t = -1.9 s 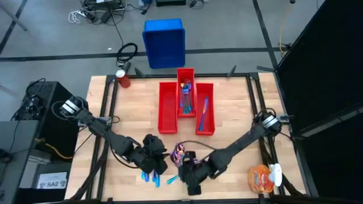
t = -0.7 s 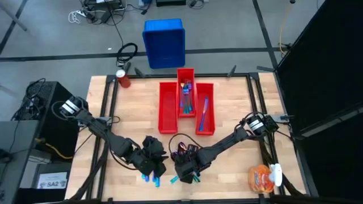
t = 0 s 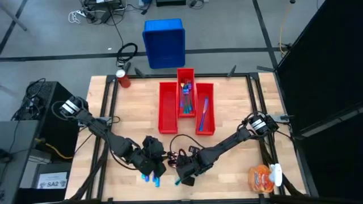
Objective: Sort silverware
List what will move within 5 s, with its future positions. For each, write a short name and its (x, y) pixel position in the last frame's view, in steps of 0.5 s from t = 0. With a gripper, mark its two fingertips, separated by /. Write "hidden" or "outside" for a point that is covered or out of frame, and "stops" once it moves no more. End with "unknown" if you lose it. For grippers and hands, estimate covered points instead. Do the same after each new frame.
iridescent spoon: (185, 162) (176, 157) (168, 144) (168, 117) (176, 96) (176, 97) (171, 101) (170, 105) stops
left gripper: (166, 152)/(168, 157) (159, 151)/(161, 156) (153, 152)/(156, 157) (153, 153)/(155, 158) (154, 149)/(157, 155) (155, 148)/(158, 154) (157, 148)/(159, 154) (157, 150)/(159, 155) (158, 152)/(159, 157) (160, 154)/(161, 159) (162, 155)/(164, 161)
right gripper: (178, 159)/(180, 158) (171, 156)/(172, 154) (164, 143)/(164, 141) (164, 115)/(165, 113) (173, 95)/(174, 93) (173, 96)/(174, 95) (169, 101)/(170, 99) (165, 108)/(165, 104) (172, 129)/(172, 124) (187, 157)/(187, 152) (188, 162)/(189, 157)

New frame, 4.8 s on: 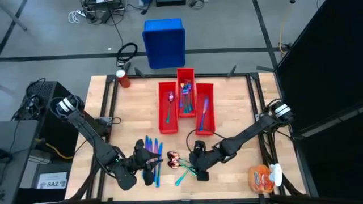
iridescent spoon: (187, 161) (187, 161) (187, 160) (187, 160) (182, 148) (178, 133) (178, 109) (172, 102) (169, 106) (170, 109) (172, 110)
left gripper: (162, 155)/(163, 160) (162, 156)/(164, 161) (163, 156)/(164, 161) (163, 156)/(165, 162) (163, 155)/(165, 160) (163, 153)/(165, 158) (164, 152)/(166, 157) (165, 152)/(167, 157) (165, 153)/(168, 159) (167, 158)/(169, 163) (171, 164)/(172, 169)
right gripper: (188, 162)/(189, 157) (186, 161)/(187, 157) (185, 160)/(185, 157) (183, 159)/(183, 157) (177, 147)/(178, 145) (173, 132)/(174, 131) (175, 109)/(175, 107) (169, 101)/(170, 99) (166, 103)/(167, 99) (174, 118)/(175, 113) (187, 143)/(187, 137)

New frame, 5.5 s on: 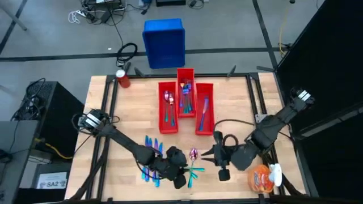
iridescent spoon: (192, 168) (192, 168) (192, 168) (192, 168) (195, 167) (202, 166) (204, 168) stops
right gripper: (201, 159)/(201, 155) (197, 160)/(198, 154) (195, 158)/(196, 153) (196, 156)/(196, 150) (195, 155)/(196, 150) (193, 155)/(194, 151) (195, 158)/(196, 154) (198, 161)/(197, 157) (199, 162)/(198, 159) (200, 164)/(200, 161) (201, 165)/(202, 163)

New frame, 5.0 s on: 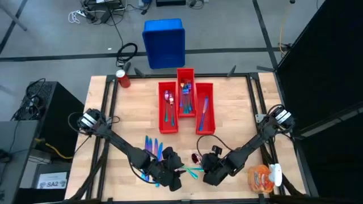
iridescent spoon: (205, 169) (206, 165) (206, 166) (203, 163) (186, 150) (174, 136) (173, 115) (172, 100) (170, 101) (168, 103) (168, 108)
left gripper: (184, 164)/(187, 171) (184, 164)/(187, 171) (184, 165)/(187, 171) (178, 164)/(180, 171) (165, 163)/(168, 168) (157, 161)/(159, 166) (157, 157)/(159, 161) (161, 151)/(162, 155) (163, 149)/(164, 152) (163, 152)/(164, 155) (163, 154)/(164, 157)
right gripper: (201, 165)/(202, 163) (202, 162)/(203, 159) (201, 163)/(202, 160) (197, 162)/(197, 159) (179, 148)/(180, 145) (168, 132)/(169, 130) (169, 112)/(169, 110) (170, 98)/(171, 96) (168, 99)/(168, 97) (165, 98)/(166, 95) (166, 108)/(167, 102)

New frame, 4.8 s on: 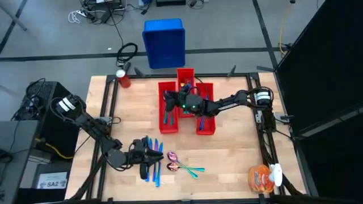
left gripper: (163, 154)/(164, 157) (163, 154)/(164, 158) (162, 155)/(162, 159) (161, 156)/(162, 160) (161, 156)/(162, 160) (161, 156)/(162, 160) (161, 151)/(160, 156) (161, 145)/(161, 150) (162, 147)/(162, 151) stops
right gripper: (164, 97)/(166, 92) (168, 124)/(169, 118) (178, 157)/(175, 150) (195, 175)/(193, 168) (199, 179)/(196, 172) (200, 183)/(199, 176) (206, 203)/(200, 196) (198, 197)/(195, 190) (189, 182)/(188, 175) (183, 173)/(183, 165) (182, 171)/(182, 164)

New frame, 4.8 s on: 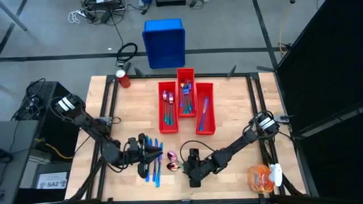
iridescent spoon: (185, 168) (185, 168) (185, 168) (183, 164) (180, 152) (179, 129) (177, 101) (170, 101) (168, 105) (168, 108) (168, 109)
right gripper: (183, 172)/(183, 164) (181, 171)/(182, 164) (182, 169)/(183, 167) (180, 164)/(180, 162) (175, 152)/(176, 150) (173, 128)/(174, 126) (173, 100)/(174, 99) (168, 101)/(168, 99) (164, 103)/(165, 100) (160, 115)/(160, 111) (169, 146)/(170, 142)

